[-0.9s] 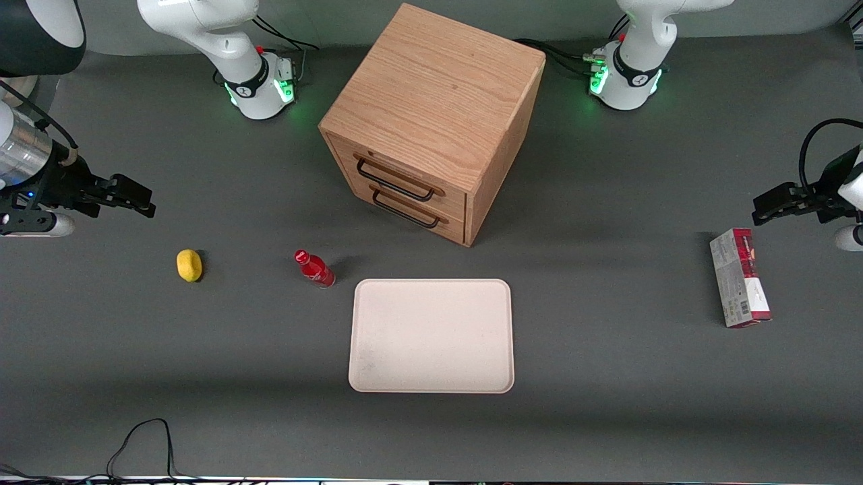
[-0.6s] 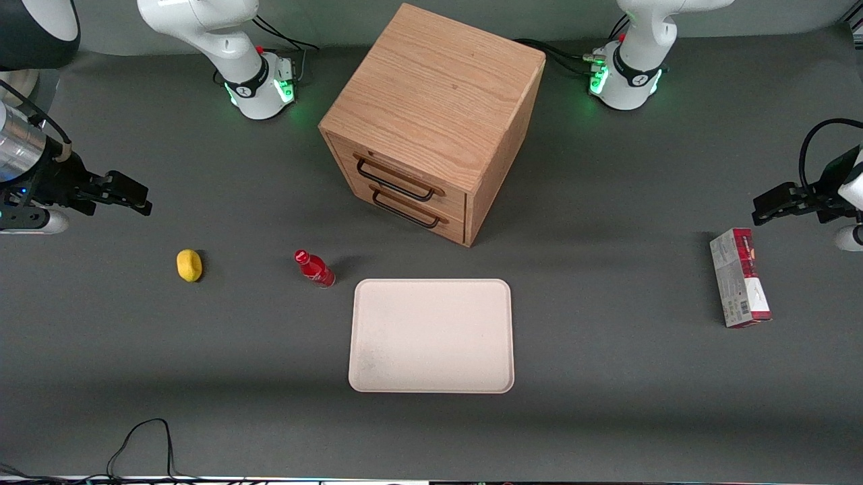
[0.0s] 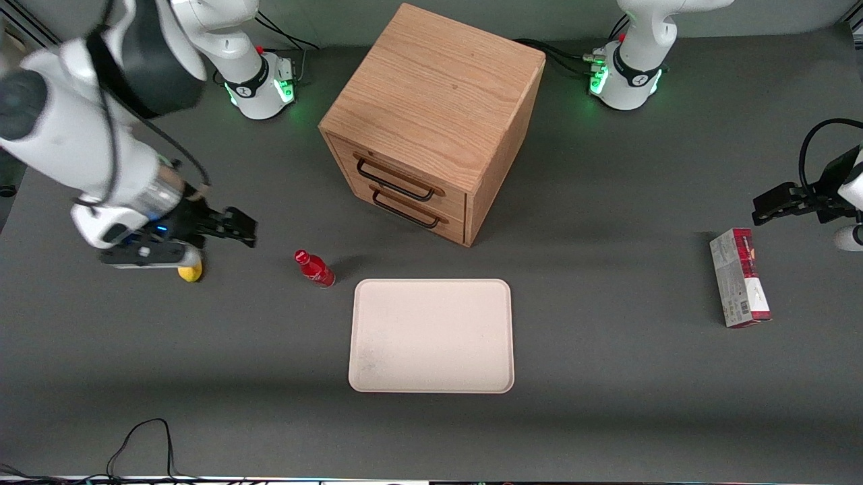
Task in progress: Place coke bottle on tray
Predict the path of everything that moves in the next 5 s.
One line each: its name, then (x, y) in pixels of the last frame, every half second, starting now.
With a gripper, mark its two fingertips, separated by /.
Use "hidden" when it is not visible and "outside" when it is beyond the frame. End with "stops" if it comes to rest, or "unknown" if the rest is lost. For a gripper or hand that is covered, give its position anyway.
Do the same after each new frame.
red coke bottle: (316, 268) (316, 268) (316, 268) (316, 268) (316, 268) (290, 270) (268, 279) (314, 315) (353, 342) (367, 359) (366, 365)
gripper: (199, 243)/(246, 242) (270, 259)/(310, 256) (283, 261)/(321, 257) (301, 270)/(314, 269) (301, 270)/(313, 268) (266, 272)/(281, 271) (238, 283)/(254, 283) (288, 321)/(303, 322) (324, 346)/(339, 347) (349, 360)/(363, 361) (349, 369)/(364, 370)

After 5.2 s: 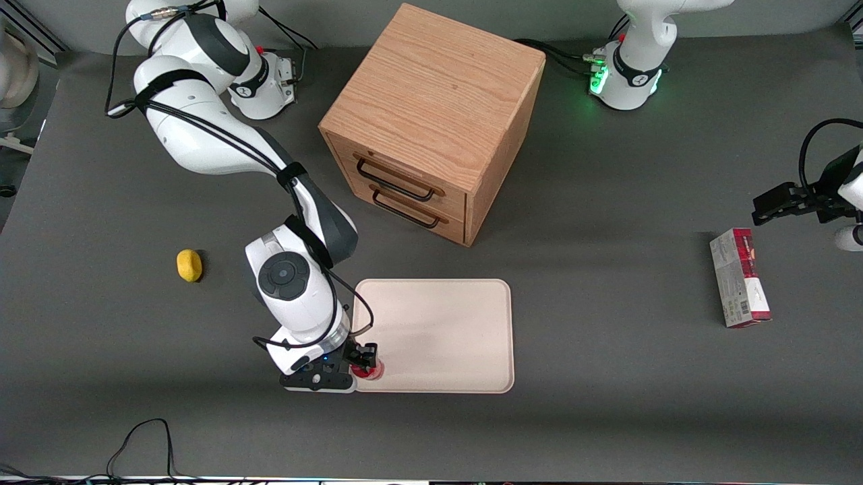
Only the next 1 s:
gripper: (341, 370)/(367, 371) (292, 345)/(340, 346) (156, 249)/(208, 248)

